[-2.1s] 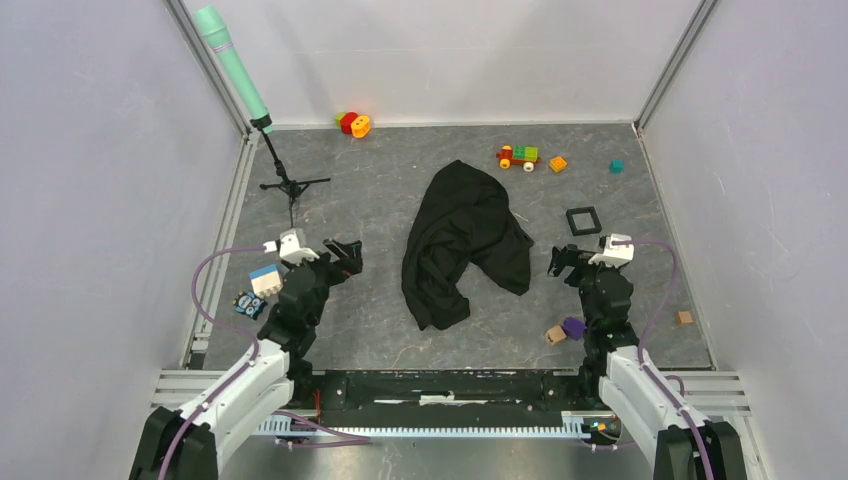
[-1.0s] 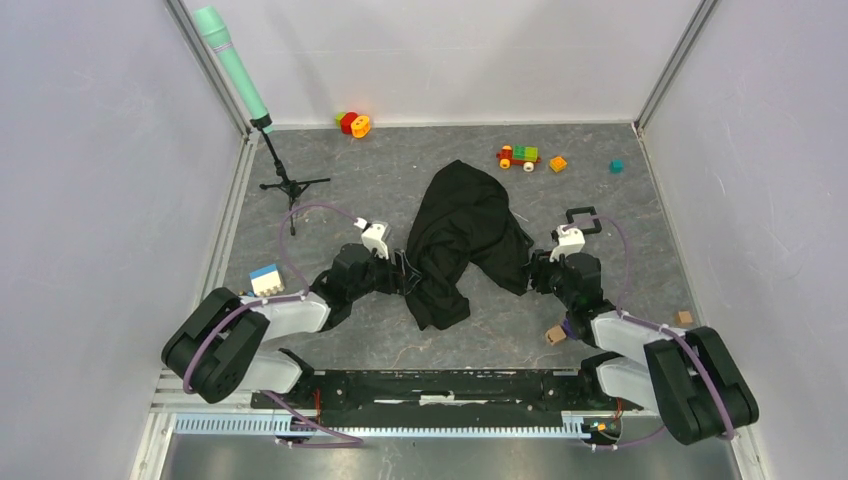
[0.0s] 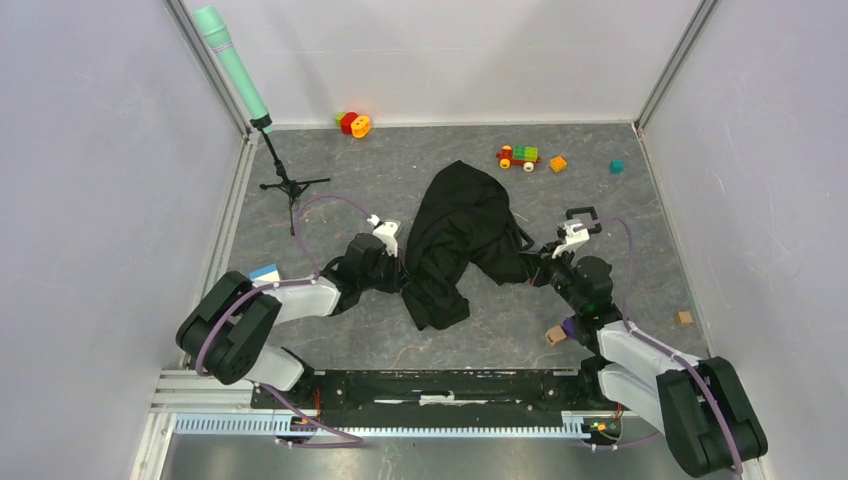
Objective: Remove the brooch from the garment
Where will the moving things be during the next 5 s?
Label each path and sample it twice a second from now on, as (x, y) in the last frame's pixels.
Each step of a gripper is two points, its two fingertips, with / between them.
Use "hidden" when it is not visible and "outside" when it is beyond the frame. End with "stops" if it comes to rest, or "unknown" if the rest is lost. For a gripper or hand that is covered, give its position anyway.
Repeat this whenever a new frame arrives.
black T-shirt: (460, 239) (432, 216) (403, 198) (392, 201) (400, 92) (386, 172) (387, 238) (387, 244) (386, 246) (387, 247) (397, 248)
robot's left gripper: (410, 277)/(410, 277) (360, 185)/(360, 185) (272, 146)/(272, 146) (298, 171)/(298, 171) (297, 109)/(297, 109) (370, 276)/(370, 276) (410, 338)/(410, 338) (369, 293)/(399, 296) (332, 288)/(361, 276) (337, 288)/(359, 271) (356, 272)/(356, 272)
robot's right gripper: (520, 252)/(520, 252) (531, 121)/(531, 121) (549, 88)/(549, 88) (512, 94)/(512, 94) (527, 45)/(527, 45) (470, 218)/(490, 214) (414, 270)/(433, 256) (394, 271)/(413, 256) (377, 274)/(393, 262) (392, 273)/(392, 273) (423, 262)/(423, 262)

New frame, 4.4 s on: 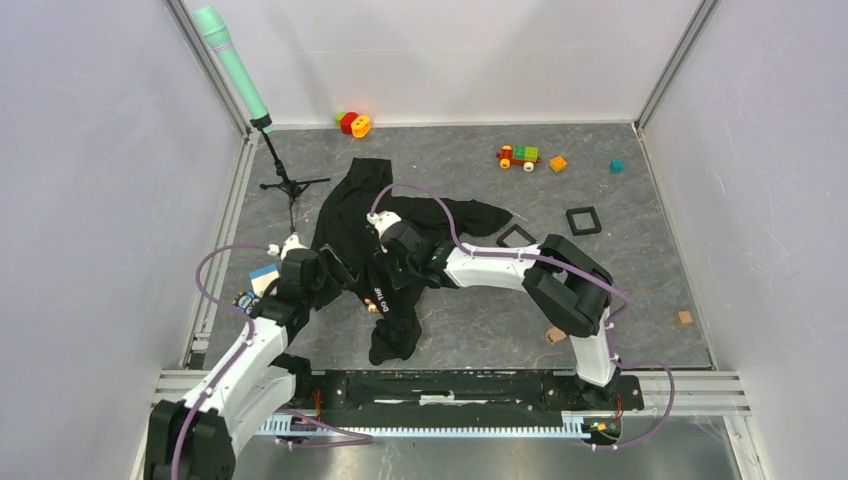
black T-shirt: (386, 247) (395, 248) (404, 249) (411, 246) (411, 237) (410, 235) (410, 237) (406, 245) (411, 246) stops
orange-gold brooch: (371, 306) (370, 294) (370, 283) (369, 267) (382, 251) (384, 252) (384, 254) (386, 282) (394, 280) stops
robot's left gripper: (334, 289)/(356, 271) (356, 276)/(358, 274) (346, 264)/(346, 264) (341, 227)/(341, 227) (357, 212)/(373, 203) (342, 250)/(365, 239) (350, 277)/(369, 266) (369, 286)/(381, 272) (369, 290)/(379, 278) (373, 276)/(383, 267) (382, 255)/(385, 253)
robot's right gripper: (390, 274)/(390, 274) (407, 260)/(407, 260) (495, 267)/(495, 267) (511, 253)/(511, 253) (487, 222)/(507, 218) (419, 250)/(438, 232) (411, 272)/(419, 264) (404, 275)/(404, 275) (430, 267)/(430, 266) (433, 269)/(447, 255) (400, 271)/(420, 249)

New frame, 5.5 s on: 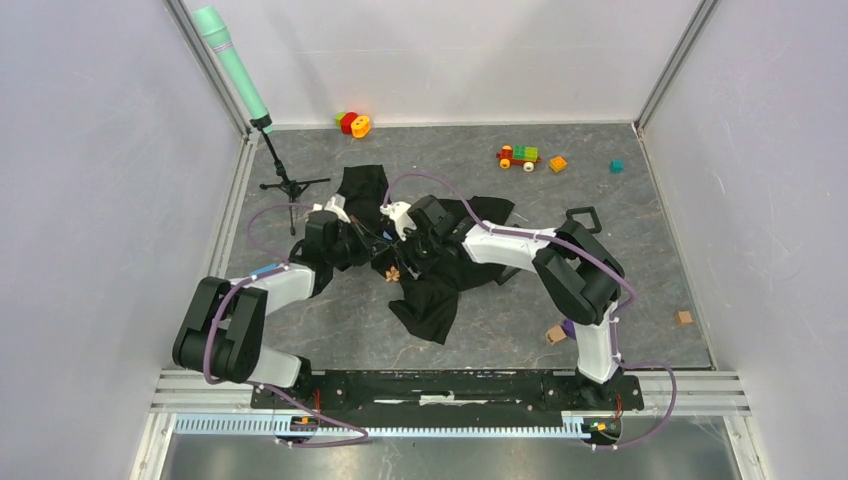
orange-gold brooch: (392, 274) (400, 262) (406, 259) (408, 258) (408, 257) (408, 258) (406, 257) (409, 254) (401, 263) (396, 272) (390, 283)
robot's left gripper: (390, 245)/(390, 245) (424, 237)/(426, 235) (404, 234)/(421, 226) (385, 272)/(402, 262) (395, 278)/(403, 265) (398, 267)/(402, 260) (402, 258)/(402, 258) (405, 255)/(405, 255) (396, 261)/(396, 261) (392, 272)/(392, 272) (386, 282)/(386, 282)
robot's right gripper: (403, 272)/(412, 261) (417, 276)/(419, 274) (414, 270)/(415, 270) (412, 266)/(413, 266) (412, 262)/(413, 262) (411, 268)/(411, 267) (409, 270)/(410, 269) (413, 275)/(416, 272) (416, 276)/(428, 266) (423, 280)/(436, 268) (425, 282)/(438, 267)

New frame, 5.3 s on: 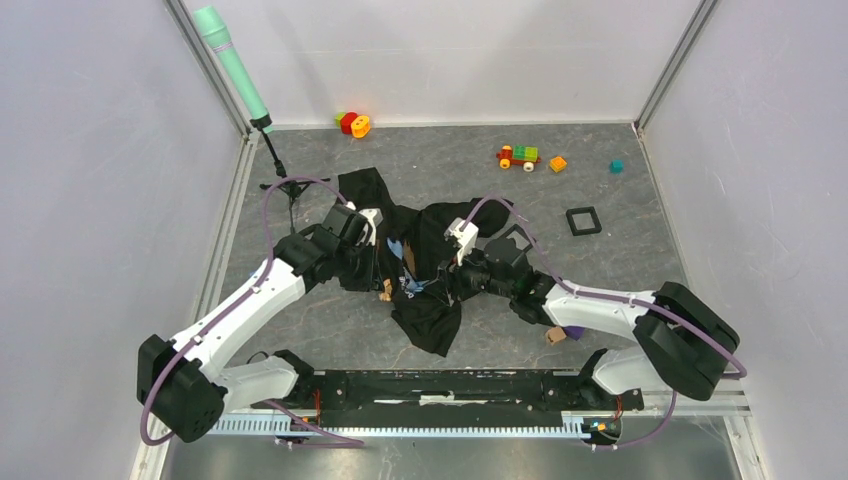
black T-shirt: (417, 255) (415, 258) (415, 263) (415, 264) (418, 266) (419, 269) stops
orange-gold brooch: (386, 290) (391, 299) (396, 302) (399, 301) (404, 288) (405, 283) (408, 281) (407, 282) (405, 283) (403, 284) (406, 277)
robot's left gripper: (383, 289)/(383, 289) (387, 297)/(387, 297) (394, 302)/(394, 302) (397, 299)/(397, 299) (399, 288)/(399, 288) (400, 281)/(400, 281) (403, 281)/(403, 281) (403, 284)/(403, 284) (402, 288)/(402, 288) (398, 282)/(398, 282) (392, 277)/(392, 277)
robot's right gripper: (425, 286)/(438, 270) (430, 294)/(451, 265) (421, 310)/(433, 279) (406, 313)/(413, 283) (408, 309)/(417, 279) (407, 297)/(413, 280) (408, 286)/(410, 280) (406, 289)/(407, 285) (404, 294)/(406, 290) (404, 299)/(409, 283) (409, 306)/(415, 290)

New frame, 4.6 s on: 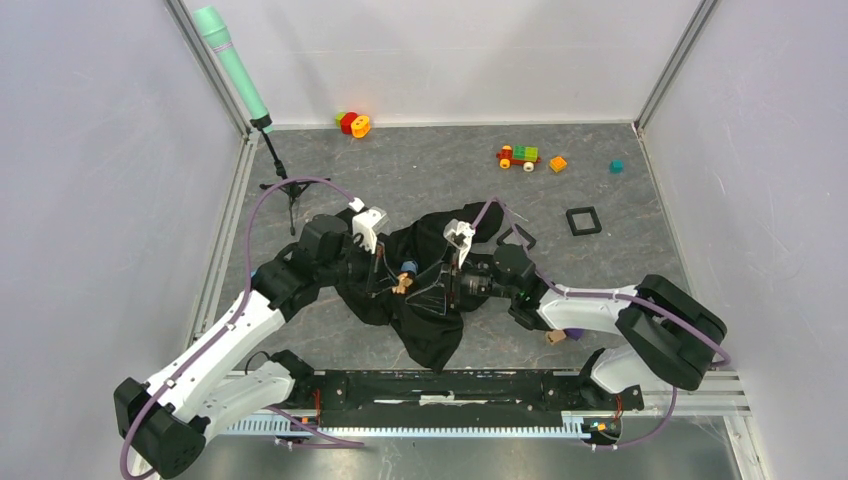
orange-gold brooch: (403, 282) (406, 276) (410, 270) (412, 265) (410, 263) (409, 267) (402, 265) (393, 276) (390, 289) (407, 281) (414, 276)
robot's left gripper: (397, 280)/(397, 280) (392, 278)/(392, 278) (401, 266)/(401, 266) (407, 263)/(407, 263) (406, 264)/(406, 264) (404, 266)/(404, 266) (397, 262)/(397, 262) (390, 272)/(390, 272) (385, 287)/(385, 287) (401, 278)/(401, 278) (409, 272)/(409, 272)
robot's right gripper: (406, 299)/(412, 282) (408, 307)/(416, 290) (409, 285)/(414, 272) (411, 271)/(411, 268) (409, 269)/(409, 268) (404, 276)/(405, 272) (406, 292)/(413, 275) (408, 275)/(408, 275) (417, 255)/(432, 243) (429, 274)/(443, 250) (415, 292)/(424, 262)

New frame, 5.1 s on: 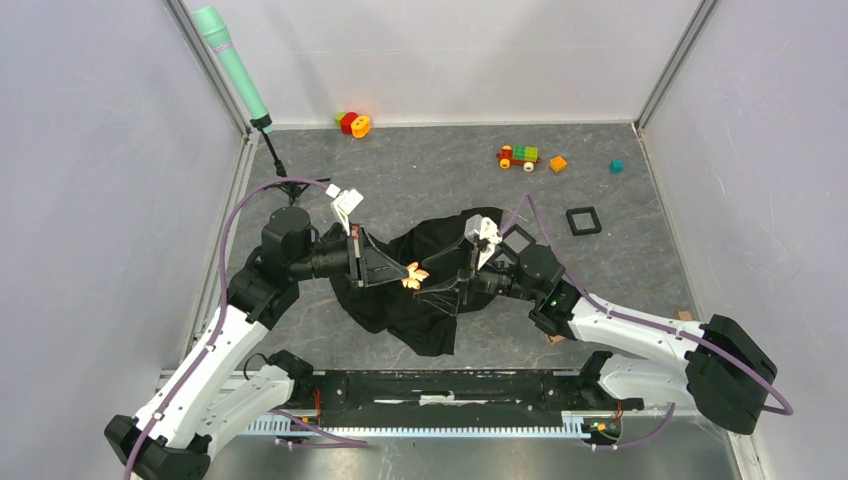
black T-shirt: (419, 278) (419, 278) (419, 278) (419, 278) (419, 278) (419, 278) (419, 278) (419, 278) (412, 270) (383, 248) (380, 245)
orange-gold brooch: (415, 276) (415, 276) (412, 278) (409, 281) (409, 277) (408, 277) (406, 276) (398, 285) (411, 305) hidden (359, 237)
robot's left gripper: (408, 272)/(408, 272) (409, 272)/(409, 272) (407, 276)/(407, 276) (407, 278)/(407, 278) (406, 275)/(406, 275) (405, 275)/(405, 275) (400, 274)/(400, 274) (394, 284)/(394, 284) (401, 296)/(401, 296) (339, 256)/(339, 256) (353, 238)/(353, 238)
robot's right gripper: (414, 292)/(422, 263) (413, 288)/(417, 264) (410, 283)/(411, 269) (408, 283)/(409, 270) (410, 276)/(412, 269) (409, 275)/(410, 271) (410, 278)/(415, 259) (433, 284)/(452, 265) (468, 276)/(498, 264) (497, 262)/(531, 257) (483, 269)/(514, 263)

